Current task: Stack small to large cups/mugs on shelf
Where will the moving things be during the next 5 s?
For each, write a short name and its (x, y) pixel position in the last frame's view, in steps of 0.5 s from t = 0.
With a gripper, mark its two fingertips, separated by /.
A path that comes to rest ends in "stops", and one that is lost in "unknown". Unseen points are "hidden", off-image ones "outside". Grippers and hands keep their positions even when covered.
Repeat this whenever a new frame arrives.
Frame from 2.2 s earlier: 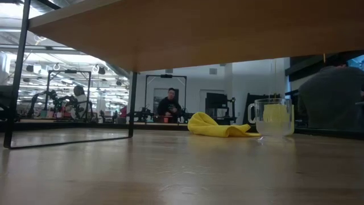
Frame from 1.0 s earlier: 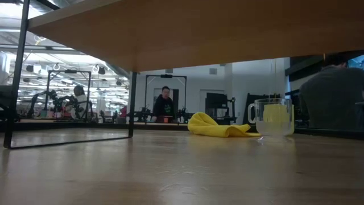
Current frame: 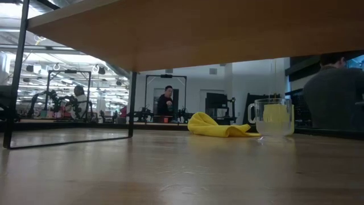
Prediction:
yellow mug: (278, 119) (278, 119) (278, 119) (278, 119) (278, 119) (278, 119) (278, 119) (278, 119) (274, 117) (270, 98) (270, 75)
black robot gripper: outside outside outside outside outside (268, 83)/(279, 86) (283, 105)/(297, 106) (285, 114)/(296, 115) (285, 114)/(290, 114) (281, 96)/(285, 96) (278, 73)/(282, 73)

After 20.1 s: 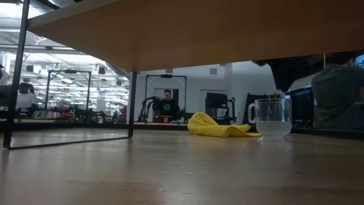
clear glass mug: (272, 120) (272, 120) (272, 120) (273, 120) (274, 118) (273, 110) hidden hidden hidden hidden hidden
black robot gripper: (278, 90)/(284, 92) (275, 104)/(280, 107) (272, 110)/(277, 112) (276, 112)/(280, 114) (280, 112)/(283, 113) (279, 104)/(282, 105) outside outside outside outside outside

